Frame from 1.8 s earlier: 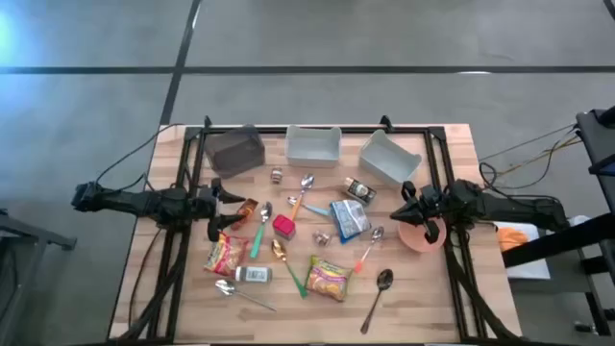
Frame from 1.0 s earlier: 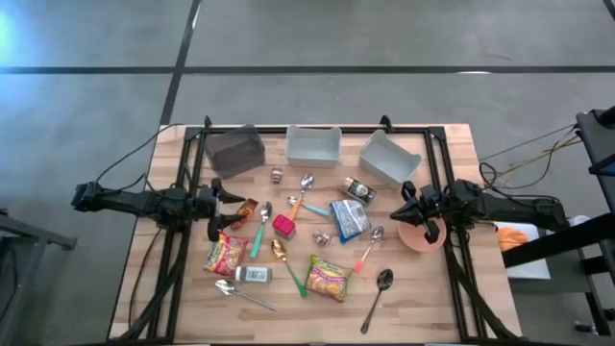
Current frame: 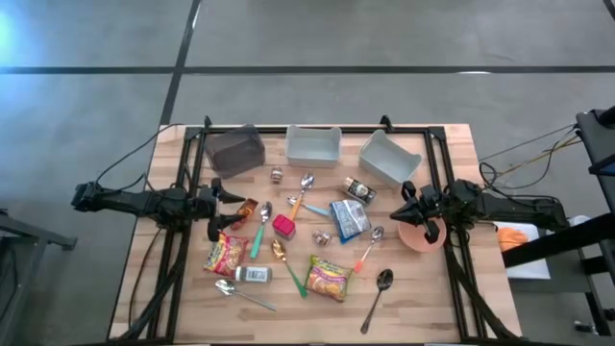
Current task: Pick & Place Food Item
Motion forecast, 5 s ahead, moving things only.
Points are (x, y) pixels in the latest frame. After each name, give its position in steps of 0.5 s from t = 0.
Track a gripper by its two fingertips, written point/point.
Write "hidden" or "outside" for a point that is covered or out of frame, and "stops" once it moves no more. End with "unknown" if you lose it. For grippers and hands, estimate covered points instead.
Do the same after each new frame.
robot's left gripper: (246, 201)/(246, 217) (246, 201)/(246, 217) (246, 201)/(246, 217) (237, 185)/(230, 197) (239, 168)/(240, 181) (238, 168)/(241, 176) (240, 170)/(244, 175) stops
robot's right gripper: (390, 217)/(390, 217) (390, 217)/(390, 217) (390, 217)/(390, 217) (390, 217)/(390, 216) (412, 158)/(412, 158) (402, 167)/(402, 166) (387, 164)/(387, 164) (372, 165)/(373, 164) (367, 176)/(367, 176) (362, 188)/(367, 176) (363, 198)/(368, 181)

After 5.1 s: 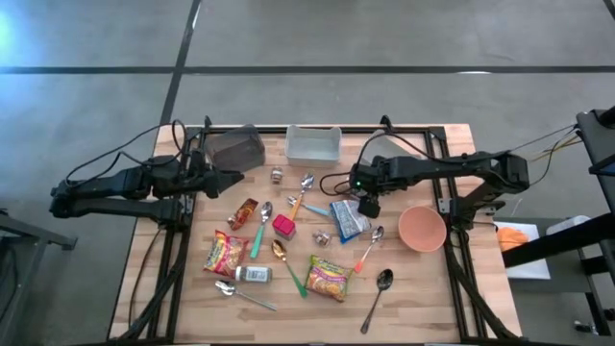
spice bottle with black label: (359, 190) (359, 190) (359, 190) (356, 185) (339, 171) (320, 175) (318, 176) stops
robot's left gripper: (241, 173)/(245, 177) (241, 173)/(245, 177) (240, 174)/(245, 178) (240, 177)/(245, 177) (257, 182)/(262, 178) (279, 179)/(286, 177) (298, 180)/(306, 179) (294, 177)/(301, 176) (285, 176)/(295, 174) (290, 174)/(300, 172) (288, 176)/(300, 172)
robot's right gripper: (365, 199)/(370, 181) (362, 203)/(367, 186) (361, 204)/(365, 190) (360, 197)/(366, 182) (338, 181)/(341, 164) (322, 193)/(321, 174) (322, 195)/(322, 176) (321, 192)/(321, 173) stops

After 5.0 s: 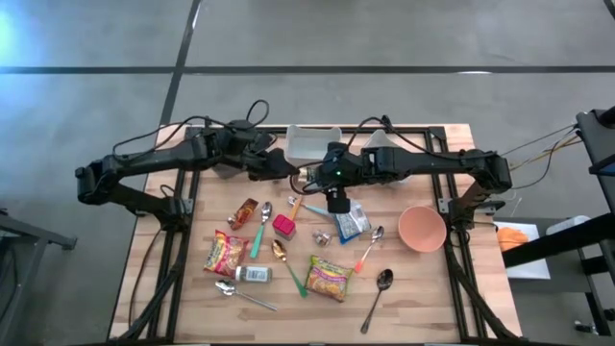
spice bottle with black label: (313, 175) (311, 173) (309, 172) (309, 172) (308, 171) (294, 166) (268, 155) (234, 148) (231, 154) (225, 154) (220, 162)
robot's left gripper: (288, 176)/(300, 172) (296, 179)/(308, 170) (298, 176)/(309, 171) (302, 176)/(309, 174) (302, 177)/(308, 175) (291, 171)/(297, 169) (253, 157)/(263, 154) (224, 144)/(238, 146) (222, 149)/(237, 152) (218, 148)/(232, 153) (213, 160)/(227, 165)
robot's right gripper: (319, 190)/(320, 171) (314, 186)/(314, 167) (313, 186)/(314, 167) (313, 184)/(314, 164) (311, 186)/(313, 160) (312, 184)/(315, 158) (311, 184)/(316, 159) (313, 186)/(319, 161) (315, 189)/(322, 165) stops

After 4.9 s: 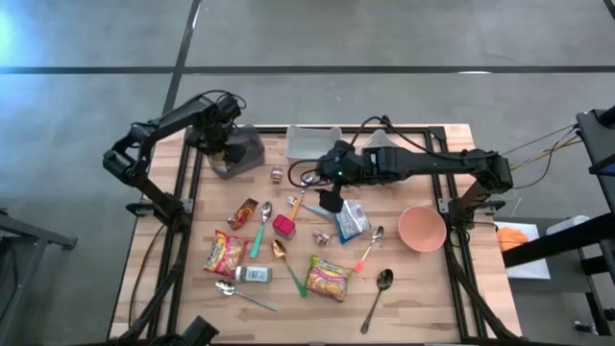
robot's right gripper: (316, 190)/(322, 166) (315, 191)/(322, 168) (315, 192)/(322, 168) (315, 192)/(322, 168) (315, 192)/(322, 168) (315, 192)/(322, 169) (315, 192)/(322, 169) (316, 192)/(322, 168) (316, 192)/(322, 168) (322, 194)/(330, 170) (339, 190)/(352, 171)

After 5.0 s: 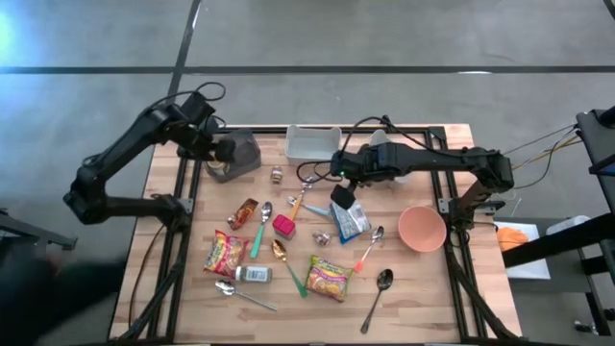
blue snack pouch: (350, 220) (350, 220) (350, 220) (350, 220) (350, 220) (350, 220) (350, 220) (353, 208) (356, 195) (359, 183) (366, 168)
robot's left gripper: (215, 161)/(235, 162) (233, 166)/(250, 171) (237, 162)/(253, 168) stops
robot's right gripper: (339, 190)/(352, 171) (342, 208)/(354, 194) (340, 212)/(344, 193) (342, 213)/(340, 195) (341, 212)/(340, 199) (343, 212)/(342, 204) (343, 208)/(343, 208) (343, 206)/(343, 206) (349, 193)/(349, 193) (362, 174)/(362, 173) (375, 148)/(375, 147)

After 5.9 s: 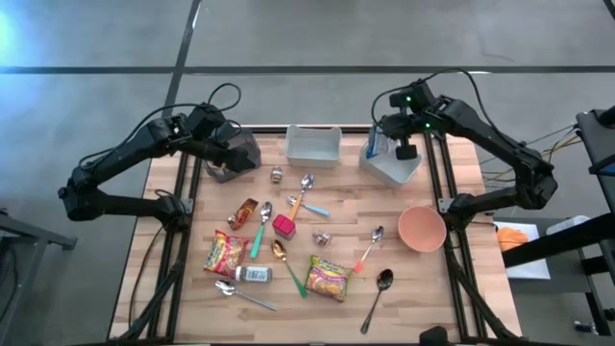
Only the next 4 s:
blue snack pouch: (379, 142) (378, 145) (377, 149) (375, 150) (372, 151) (370, 152) (369, 153) stops
robot's right gripper: (383, 132)/(383, 131) (382, 138)/(382, 137) (379, 144)/(379, 143) (373, 148)/(373, 148) (373, 143)/(373, 143) (371, 145)/(371, 145) (369, 148)/(369, 147) (369, 146)/(369, 146) (363, 153)/(363, 153)

